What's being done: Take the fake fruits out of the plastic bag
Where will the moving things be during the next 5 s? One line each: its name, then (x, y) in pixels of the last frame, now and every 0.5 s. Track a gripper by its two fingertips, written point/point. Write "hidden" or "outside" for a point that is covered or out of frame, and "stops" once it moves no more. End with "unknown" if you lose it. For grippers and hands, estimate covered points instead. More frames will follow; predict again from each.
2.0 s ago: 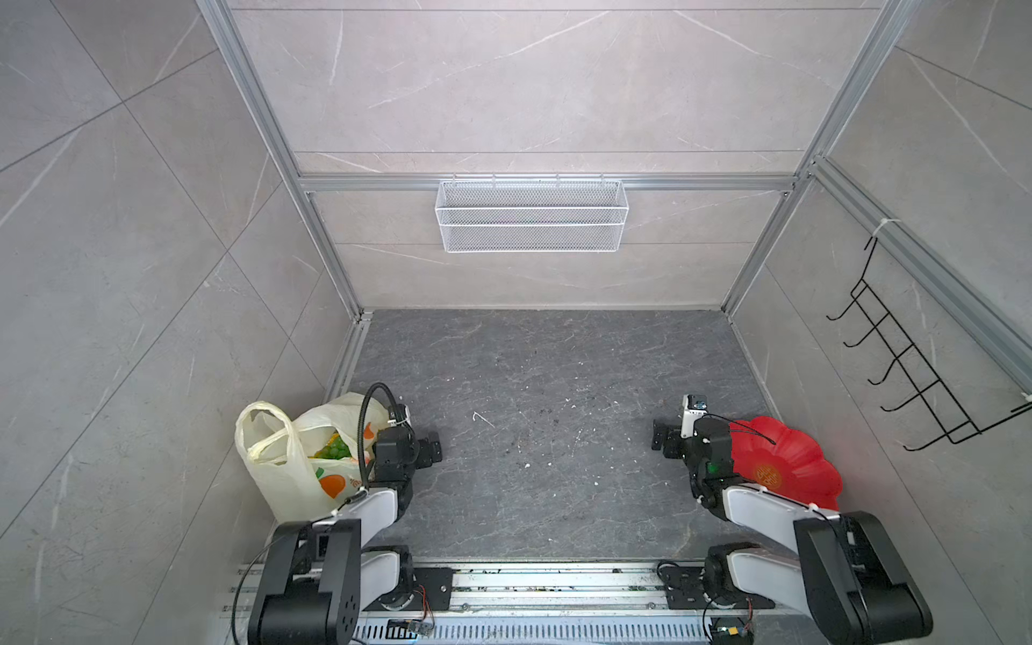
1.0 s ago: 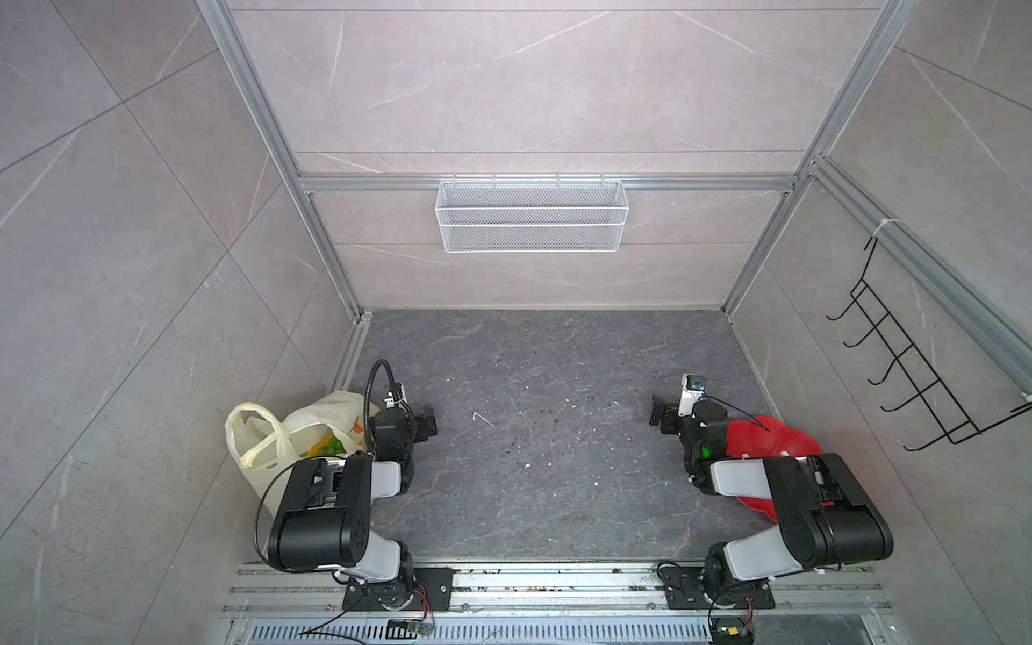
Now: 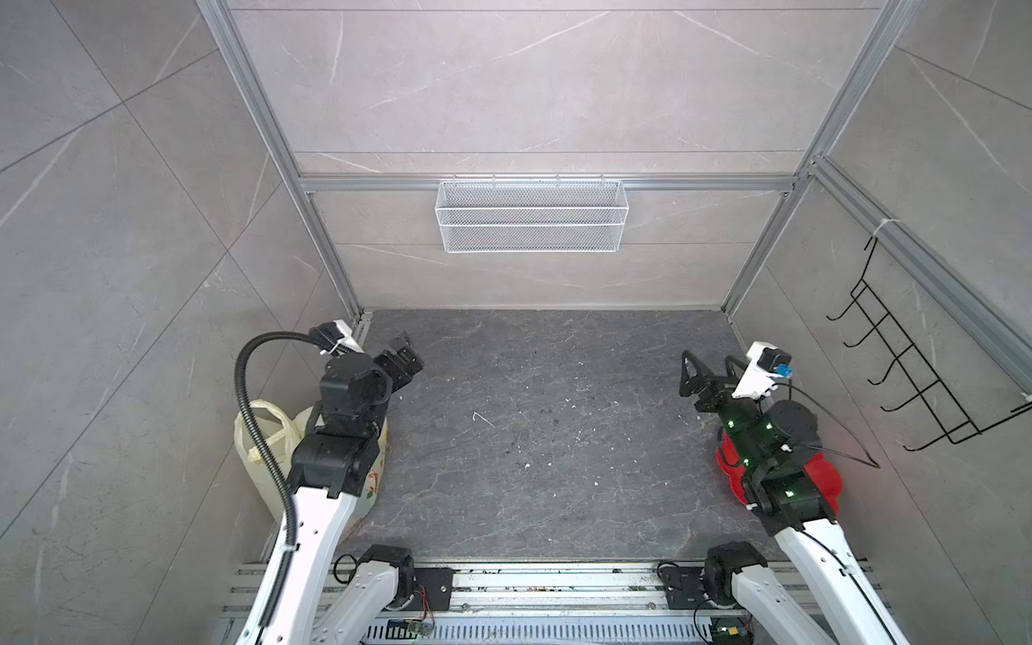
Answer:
cream plastic bag with orange prints: (314, 463) (314, 463) (314, 463) (304, 461) (346, 431) (472, 384) (544, 371) (557, 369) (557, 373) (555, 377) (553, 381)
left gripper: (405, 343)/(421, 366) (363, 406)/(382, 426) (374, 400)/(384, 403) (364, 385)/(373, 388) (443, 352)/(451, 355) (561, 347)/(569, 350) (630, 368)/(639, 370) (614, 369)/(629, 372) (583, 357)/(601, 361) (565, 339)/(578, 342) (552, 343)/(561, 345)
right gripper: (685, 353)/(682, 392) (664, 369)/(668, 400) (663, 371)/(668, 403) (661, 372)/(666, 405) (661, 376)/(665, 406) (670, 381)/(670, 409) (679, 384)/(676, 411) (674, 384)/(673, 411) (670, 384)/(670, 411) (667, 384)/(668, 411) (640, 377)/(646, 404)

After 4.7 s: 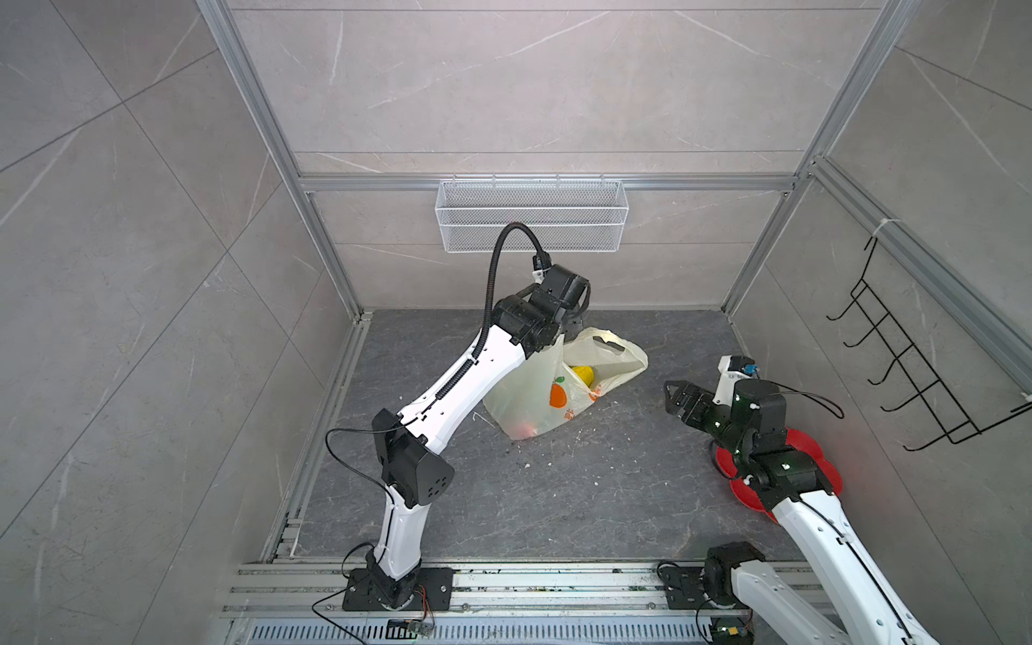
cream plastic bag with orange prints: (555, 379) (552, 383) (549, 386) (546, 387) (547, 376) (554, 358) (552, 361) (550, 368) (554, 371) (553, 374) (547, 377)
left gripper: (558, 332)/(569, 334) (548, 350)/(555, 353) (542, 363)/(547, 366) (542, 367)/(547, 370) (523, 336)/(528, 339) (504, 309)/(509, 312) (485, 337)/(488, 342) (488, 357)/(489, 367) (514, 361)/(514, 378) (532, 361)/(537, 374) (535, 361)/(549, 357)
right gripper: (666, 384)/(668, 411) (623, 373)/(632, 399) (594, 373)/(610, 398) (596, 376)/(610, 398) (616, 342)/(620, 355) (630, 312)/(630, 318) (634, 331)/(634, 337) (629, 350)/(629, 357) (619, 356)/(619, 363) (614, 361)/(614, 367) (616, 365)/(616, 371)

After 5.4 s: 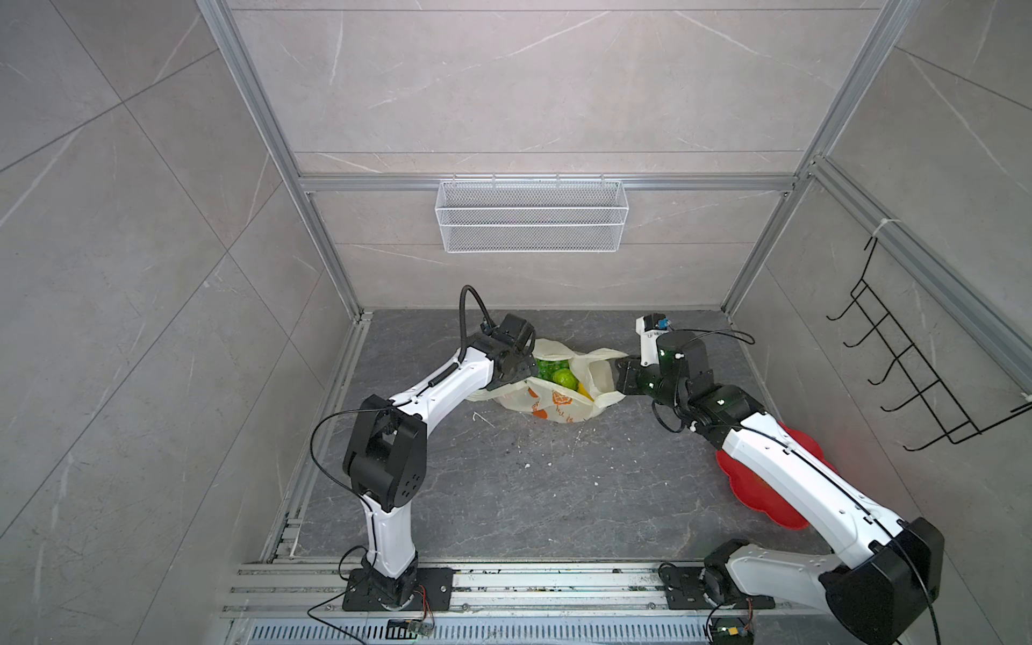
left gripper: (519, 374)/(531, 371) (503, 382)/(509, 379) (508, 379)/(511, 381) (519, 374)/(519, 381) (518, 377)/(518, 384) (518, 381)/(518, 387) (518, 381)/(518, 387) (473, 374)/(475, 380) (491, 348)/(493, 355) (495, 344)/(496, 350) (480, 364)/(481, 370)
right gripper: (618, 372)/(618, 379) (639, 352)/(639, 359) (633, 346)/(633, 359) (621, 343)/(621, 364) (560, 374)/(569, 392) (561, 381)/(576, 387) (564, 385)/(576, 393) (606, 346)/(608, 353) (591, 359)/(591, 364) (584, 362)/(586, 367) (602, 350)/(604, 355)

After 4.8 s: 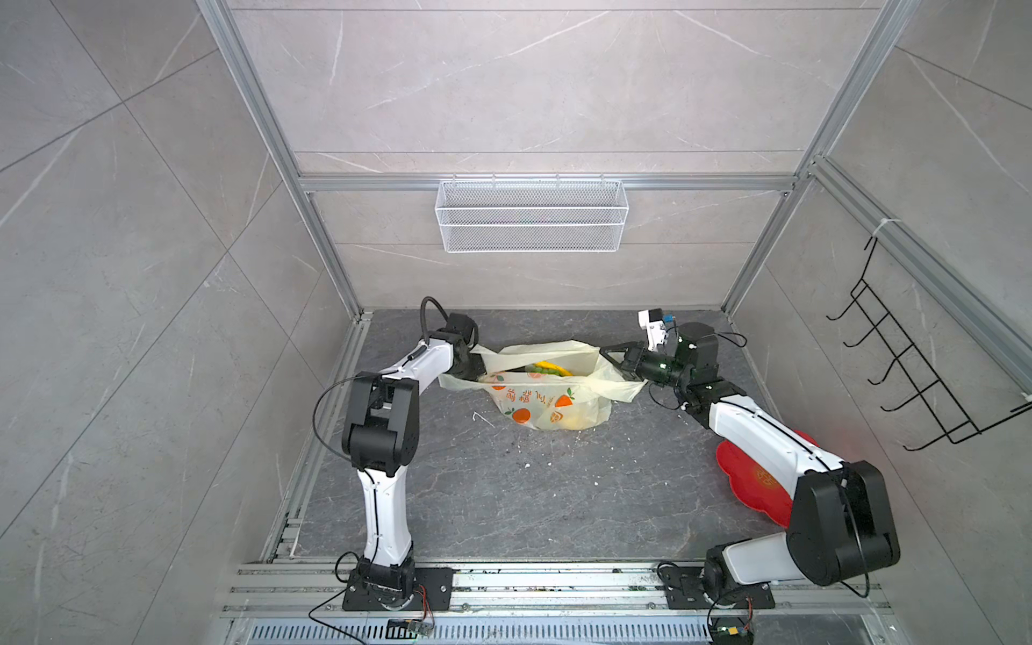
green fake grapes: (543, 376) (543, 377) (545, 378) (546, 378) (542, 376) (542, 379) hidden hidden (527, 390) hidden hidden
left gripper: (477, 369)/(479, 374) (484, 356)/(484, 363) (504, 367)/(510, 366) (509, 372)/(518, 367) (486, 369)/(490, 370) (485, 374)/(486, 381) (456, 362)/(456, 368) (453, 369)/(453, 376) (490, 359)/(490, 365) (461, 366)/(461, 373) (451, 365)/(451, 372)
right gripper: (601, 348)/(603, 353) (603, 353)/(605, 358) (599, 353)/(601, 358) (598, 353)/(600, 358) (612, 349)/(614, 354) (617, 347)/(618, 352) (611, 348)/(612, 353) (597, 349)/(598, 353) (570, 349)/(571, 354) (597, 343)/(598, 347) (601, 335)/(602, 339)

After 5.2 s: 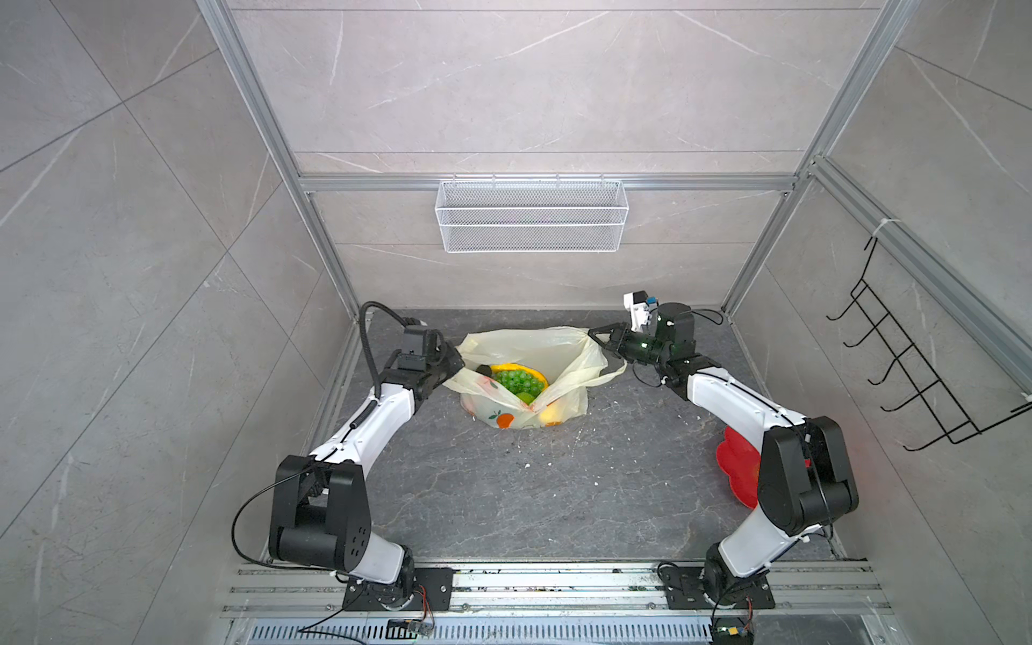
cream plastic bag with orange prints: (527, 377) (533, 381) (530, 385) (534, 387) (533, 381) (531, 381) (532, 382) (516, 384) (492, 363) (496, 368) (497, 370)
green fake grapes: (516, 384) (515, 385) (514, 386) (514, 388) (515, 386) (517, 387) (516, 387) (501, 382) (480, 378) stops
yellow fake banana: (521, 372) (526, 375) (527, 376) hidden (526, 373) (529, 374) (529, 374) (508, 372) (480, 366) hidden hidden
yellow fake lemon: (552, 413) hidden hidden (552, 393) (556, 400) (555, 400) (555, 398) (545, 387) (523, 364) stops
bumpy light green fake fruit: (526, 400) (526, 404) (527, 402) (531, 394) (529, 403) (529, 403) (529, 403) (516, 390) (506, 378) stops
dark green fake avocado: hidden hidden hidden (568, 384) (567, 387) (566, 387) (566, 387) (553, 376) (522, 350) stops
dark brown fake fruit: (485, 374) (485, 379) (484, 384) (482, 389) (489, 384) hidden (489, 387) (469, 384) (452, 381) (453, 390) (453, 392)
left gripper: (460, 360)/(460, 366) (472, 376)/(472, 382) (470, 385)/(470, 391) (453, 391)/(453, 398) (482, 379)/(484, 384) (506, 396)/(520, 391) (498, 374)/(508, 372) (447, 377)/(453, 376) (439, 378)/(442, 383) (448, 390)/(450, 396) (450, 391)/(451, 397)
right gripper: (589, 331)/(590, 335) (585, 341)/(586, 353) (575, 368)/(574, 384) (603, 384)/(604, 390) (592, 383)/(593, 388) (592, 381)/(593, 386) (595, 379)/(597, 384) (597, 364)/(598, 369) (563, 336)/(563, 346) (548, 352)/(546, 368) (532, 367)/(531, 381)

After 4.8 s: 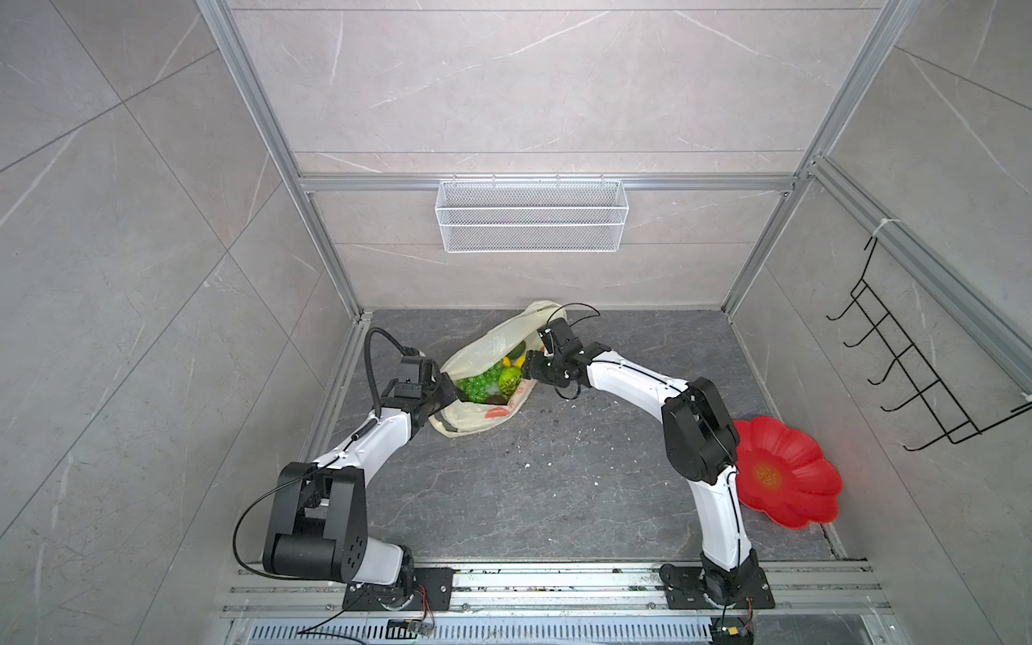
red flower-shaped bowl: (777, 471) (777, 471) (777, 471) (777, 471) (777, 471) (771, 470) (731, 465) (667, 465) (641, 469) stops
right gripper: (527, 360)/(526, 376) (542, 383)/(541, 393) (582, 373)/(581, 391) (662, 389)/(657, 411) (692, 429)/(708, 447) (699, 452)/(715, 461) (671, 464)/(681, 468) (605, 478)/(618, 481) (561, 447)/(577, 452) (557, 367)/(557, 382) (556, 369)/(556, 381)

